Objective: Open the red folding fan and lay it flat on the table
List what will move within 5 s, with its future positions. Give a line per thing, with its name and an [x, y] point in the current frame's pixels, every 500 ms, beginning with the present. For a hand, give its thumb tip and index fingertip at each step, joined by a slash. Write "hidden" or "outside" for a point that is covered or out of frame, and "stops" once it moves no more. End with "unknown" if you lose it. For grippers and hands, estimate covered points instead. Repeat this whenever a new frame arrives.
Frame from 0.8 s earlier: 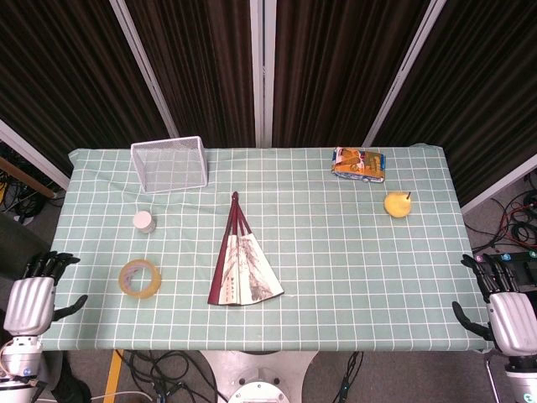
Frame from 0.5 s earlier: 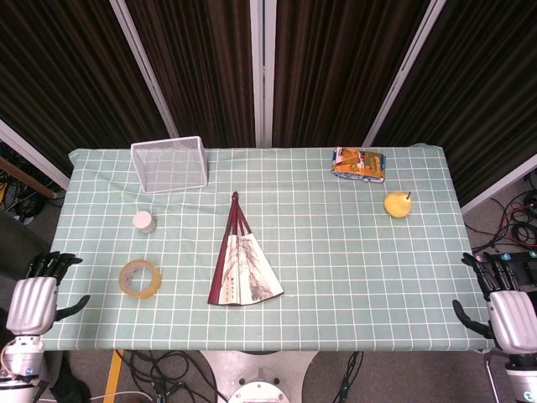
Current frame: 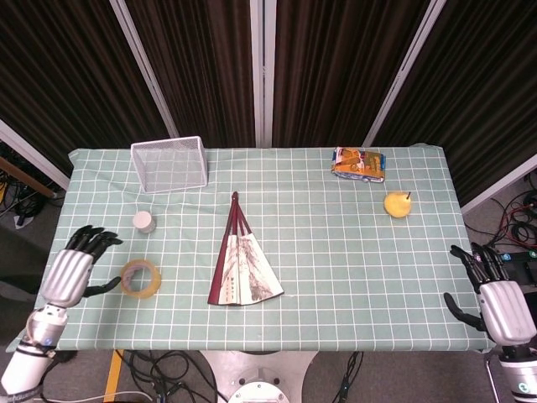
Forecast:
red folding fan: [243, 264] [243, 264] [243, 264] [244, 264] [251, 262] [257, 261] [262, 258] [261, 242] [255, 222] [252, 212] [257, 210]
left robot hand: [120, 279]/[122, 242] [169, 265]/[181, 234] [204, 257]/[221, 229] [218, 258]/[234, 231] [228, 259]/[242, 236] [233, 256]/[245, 242] [237, 255]/[243, 248] [236, 247]/[241, 239] [232, 228]/[234, 221] [228, 218]/[230, 209] [231, 217]/[234, 207]
right robot hand: [446, 294]/[451, 251] [444, 292]/[448, 249] [444, 289]/[448, 248] [445, 288]/[451, 247] [446, 288]/[452, 247] [447, 288]/[452, 247] [444, 288]/[448, 247] [435, 285]/[436, 245] [404, 286]/[400, 245] [345, 266]/[339, 227] [299, 248]/[302, 213]

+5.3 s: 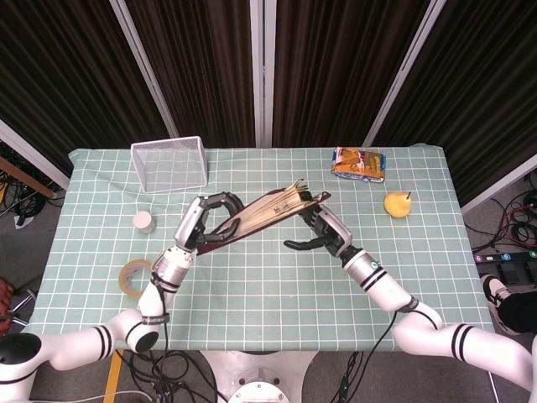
red folding fan: [263, 213] [263, 205] [255, 181] [250, 153] [255, 153] [264, 167] [269, 172] [276, 181] [291, 204] [288, 207] [301, 211]
left robot hand: [238, 220]/[242, 211] [231, 214]/[231, 204] [207, 199]/[194, 195] [184, 188]/[176, 189] [185, 191]/[191, 203] [191, 196]/[193, 206] [184, 195]/[174, 191] [162, 190]/[142, 160] [156, 190]/[135, 155] [172, 205]/[158, 163] [175, 216]/[167, 168]
right robot hand: [284, 243]/[300, 211] [295, 218]/[308, 208] [321, 206]/[330, 206] [348, 200]/[339, 213] [354, 205]/[340, 217] [352, 212]/[337, 225] [352, 216]/[337, 231] [352, 218]/[337, 234] [359, 223]/[343, 239] [364, 235]/[352, 240] [374, 255]/[387, 234]

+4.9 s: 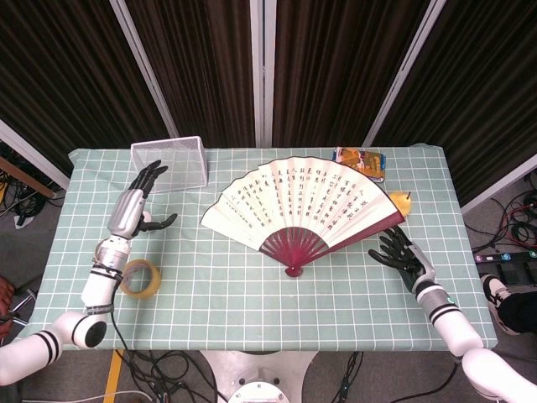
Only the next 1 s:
red folding fan: [303, 209] [294, 217] [294, 217]
left robot hand: [176, 215]/[167, 167] [171, 219]/[165, 170] [136, 225]/[130, 176]
right robot hand: [369, 251]/[380, 238] [394, 269]/[414, 221] [418, 260]/[430, 207]

